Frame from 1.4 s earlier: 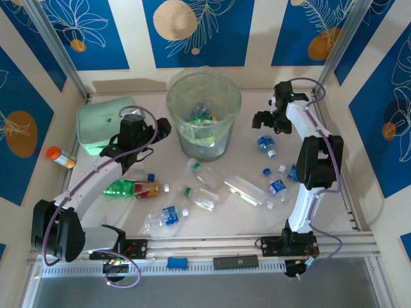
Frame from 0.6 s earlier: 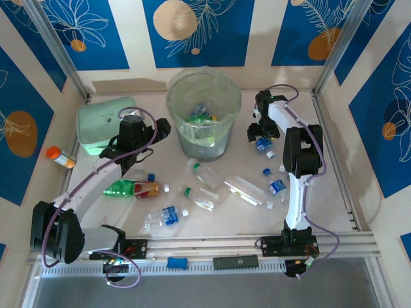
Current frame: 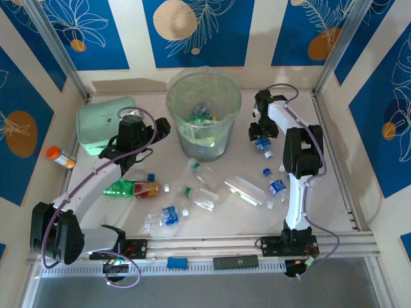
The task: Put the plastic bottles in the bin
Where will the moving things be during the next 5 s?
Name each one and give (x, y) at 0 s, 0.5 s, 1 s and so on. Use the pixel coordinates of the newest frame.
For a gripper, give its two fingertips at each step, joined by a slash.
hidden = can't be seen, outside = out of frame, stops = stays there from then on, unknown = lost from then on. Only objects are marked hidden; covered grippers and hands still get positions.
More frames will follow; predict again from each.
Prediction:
small white-capped bottle with blue label: (262, 141) (244, 113) (225, 84) (207, 68) (191, 98) (193, 111) (199, 114) stops
robot's left gripper: (145, 133)/(164, 123) (141, 129)/(159, 119) (140, 132)/(157, 122) (135, 132)/(153, 123) (131, 134)/(150, 125) (130, 134)/(150, 125) (128, 140)/(148, 129) (122, 153)/(142, 141) (122, 177)/(138, 159) (124, 180)/(135, 163) (125, 176)/(135, 160)
robot's right gripper: (256, 141)/(268, 139) (256, 115)/(268, 117) (246, 87)/(256, 90) (198, 64)/(209, 62) (182, 100)/(192, 97) (179, 101)/(197, 97) (187, 94)/(210, 87) (239, 98)/(263, 100) (275, 114)/(295, 125) (274, 118)/(292, 129) (274, 118)/(293, 129)

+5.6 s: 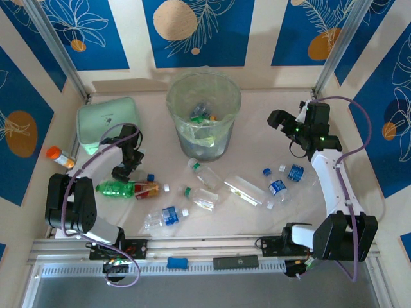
square blue-capped bottle with teal label: (134, 176) (133, 177) (132, 176) (130, 171) (132, 145) (142, 98) (164, 85) (193, 96) (215, 106) (212, 115) (211, 117)
robot's left gripper: (125, 178)/(135, 162) (124, 183)/(134, 167) (127, 182)/(136, 168) (128, 178)/(134, 168) (122, 157)/(129, 147) (129, 112)/(137, 104) (183, 63)/(192, 63) (215, 92)/(224, 96) (208, 103)/(222, 111) (202, 96)/(222, 107) (170, 94)/(194, 102)
robot's right gripper: (273, 118)/(292, 129) (273, 118)/(292, 129) (273, 119)/(292, 130) (274, 119)/(293, 130) (272, 119)/(290, 130) (267, 119)/(284, 131) (265, 118)/(282, 130) (267, 118)/(284, 131) (268, 120)/(285, 132) (277, 125)/(295, 139) (288, 146)/(301, 167)

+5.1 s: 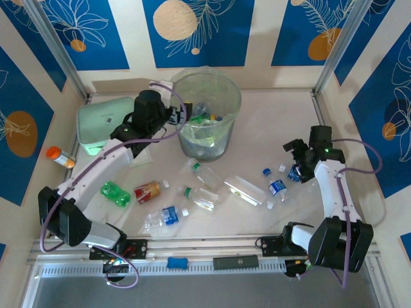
clear white-capped bottle with blue label: (301, 175) (301, 175) (300, 175) (302, 162) (287, 119) (262, 100) (237, 106) (212, 112) (204, 115) stops
robot's left gripper: (162, 98)/(187, 103) (139, 113)/(163, 110) (143, 114)/(166, 111) (143, 114)/(166, 111) (135, 119)/(157, 112) (125, 139)/(144, 127) (122, 141)/(140, 128) (121, 141)/(139, 128) (120, 147)/(139, 134) (110, 165)/(129, 150) (102, 189)/(119, 170)
robot's right gripper: (289, 151)/(300, 173) (292, 158)/(296, 180) (294, 167)/(295, 185) (295, 166)/(296, 179) (284, 115)/(290, 126) (235, 76)/(246, 82) (190, 92)/(202, 92) (187, 104)/(203, 103) (184, 96)/(207, 94) (237, 90)/(259, 96) (269, 125)/(286, 140)

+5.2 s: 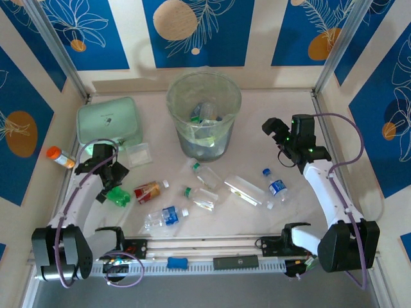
green bottle with yellow cap: (114, 193) (117, 189) (116, 184) (110, 158) (151, 112) (202, 81) (211, 101) (215, 116) stops
robot's left gripper: (104, 194)/(120, 175) (112, 197)/(126, 181) (115, 191)/(123, 181) (107, 161)/(116, 150) (139, 111)/(151, 106) (196, 82)/(209, 84) (206, 99)/(218, 103) (201, 94)/(224, 103) (181, 92)/(206, 101) (168, 134)/(191, 141) (168, 145)/(190, 151)
robot's right gripper: (269, 126)/(284, 142) (267, 126)/(282, 142) (268, 125)/(283, 141) (259, 127)/(274, 142) (251, 139)/(267, 152) (253, 143)/(269, 155) (259, 145)/(275, 158) (262, 146)/(279, 159) (261, 150)/(282, 161) (264, 169)/(286, 177) (266, 182)/(286, 188)

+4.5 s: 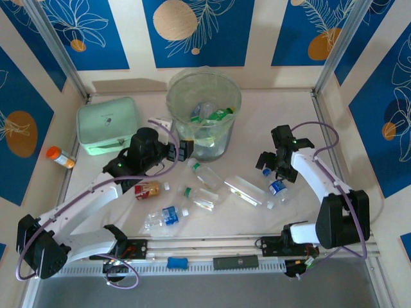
blue-capped bottle with blue label: (277, 187) (275, 189) (274, 188) (274, 188) (273, 167) (258, 117) (232, 108) (203, 109) (187, 109) (191, 107) (191, 107)
robot's left gripper: (168, 134)/(191, 140) (168, 145)/(190, 151) (164, 144)/(186, 149) (153, 147)/(176, 148) (138, 152)/(158, 147) (138, 159)/(155, 151) (146, 163)/(162, 156) (145, 168)/(162, 163) (139, 168)/(157, 163) (130, 171)/(150, 164) (137, 179)/(157, 172)
robot's right gripper: (264, 168)/(286, 177) (266, 181)/(286, 187) (266, 186)/(285, 192) (269, 186)/(282, 189) (270, 168)/(282, 171) (256, 114)/(266, 118) (207, 76)/(217, 77) (177, 102)/(188, 99) (176, 102)/(194, 97) (192, 103)/(216, 96) (231, 127)/(254, 127)

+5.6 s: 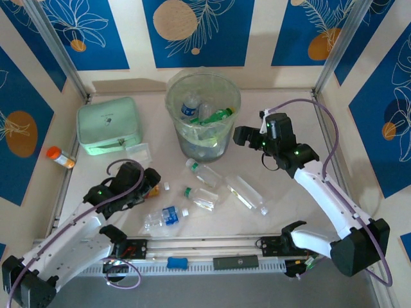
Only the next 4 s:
bottle with red and gold label: (150, 189) (150, 189) (149, 190) (147, 190) (150, 164) (155, 122) (182, 89) (209, 82) (213, 92)
robot's left gripper: (138, 193)/(155, 177) (140, 196)/(152, 175) (144, 195)/(154, 175) (147, 194)/(153, 180) (142, 178)/(147, 167) (144, 125)/(155, 121) (181, 80)/(193, 83) (209, 82)/(219, 88) (208, 95)/(219, 102)
robot's right gripper: (239, 132)/(261, 135) (247, 137)/(269, 141) (255, 139)/(277, 145) (259, 138)/(280, 145) (257, 140)/(277, 147) (253, 138)/(272, 146) (255, 139)/(273, 147) (258, 140)/(277, 148) (258, 141)/(277, 149)

